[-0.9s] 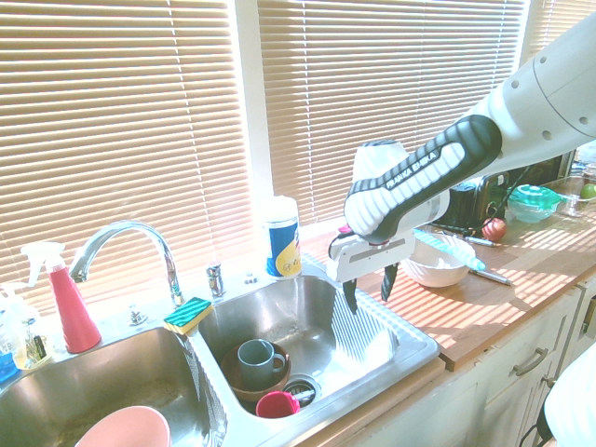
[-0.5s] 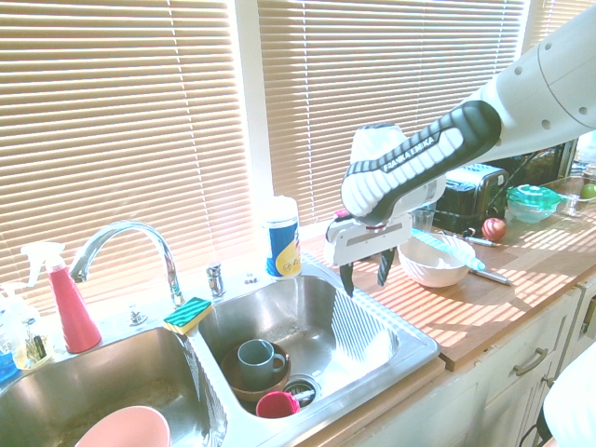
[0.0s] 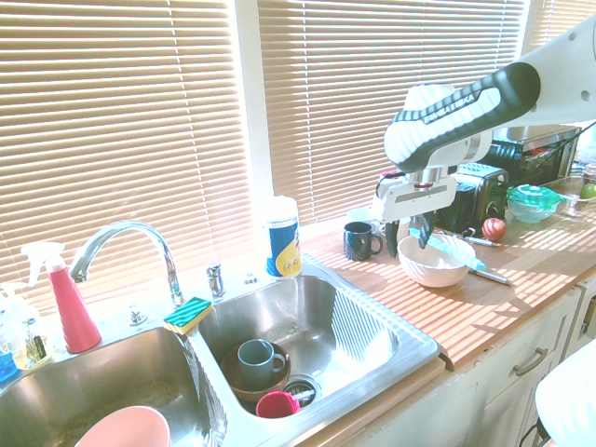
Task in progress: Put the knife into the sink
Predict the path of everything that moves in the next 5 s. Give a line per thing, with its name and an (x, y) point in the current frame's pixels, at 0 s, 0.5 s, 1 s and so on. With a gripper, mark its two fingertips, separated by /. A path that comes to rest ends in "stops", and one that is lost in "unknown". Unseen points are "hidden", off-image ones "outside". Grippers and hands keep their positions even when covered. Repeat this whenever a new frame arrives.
light blue knife: (448, 249) (448, 249) (448, 249) (447, 249) (446, 249) (441, 250) (438, 250) (430, 225) (380, 231) (342, 282) (321, 334)
robot gripper: (394, 257)/(422, 249) (438, 260)/(465, 251) (441, 261)/(466, 252) (440, 262)/(463, 253) (440, 262)/(460, 254) (442, 261)/(454, 255) (441, 259)/(450, 254) (433, 234)/(438, 228) (383, 242)/(394, 233) (347, 293)/(357, 284) (326, 345)/(337, 335)

